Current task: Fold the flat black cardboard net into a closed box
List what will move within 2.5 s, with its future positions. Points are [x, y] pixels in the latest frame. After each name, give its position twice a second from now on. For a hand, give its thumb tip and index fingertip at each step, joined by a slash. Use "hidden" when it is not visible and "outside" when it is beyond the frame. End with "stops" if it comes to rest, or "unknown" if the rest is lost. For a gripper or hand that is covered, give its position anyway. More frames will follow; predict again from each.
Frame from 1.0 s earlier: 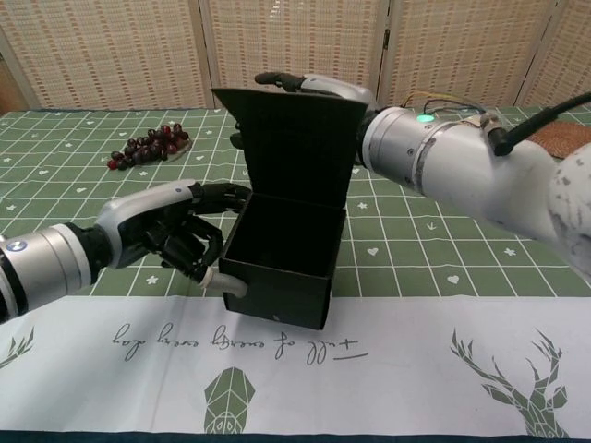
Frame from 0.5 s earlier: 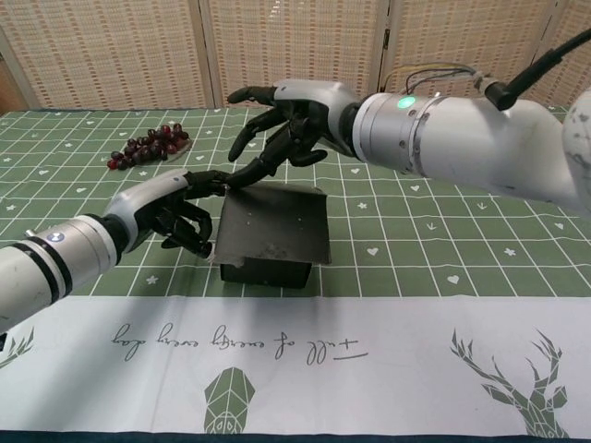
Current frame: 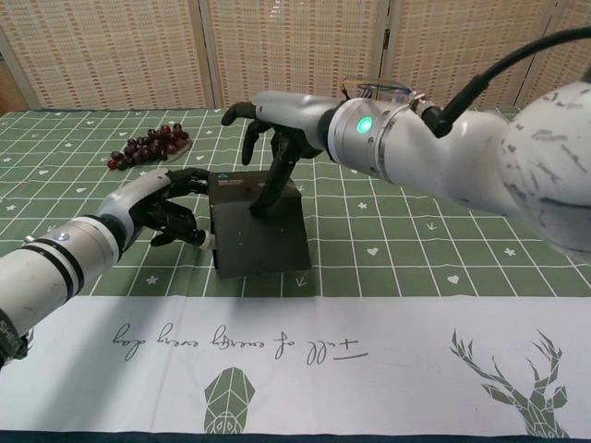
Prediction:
black cardboard box: [258, 224] [246, 226] [245, 222] stops
left robot hand: [220, 244]/[212, 175] [199, 246]/[205, 160] [168, 231]/[183, 142] [148, 217]/[165, 122] [95, 205]/[117, 101] outside
right robot hand: [254, 209]/[223, 123] [269, 224]/[227, 141] [273, 232]/[240, 182] [280, 234]/[250, 202] [353, 175]/[327, 148] outside

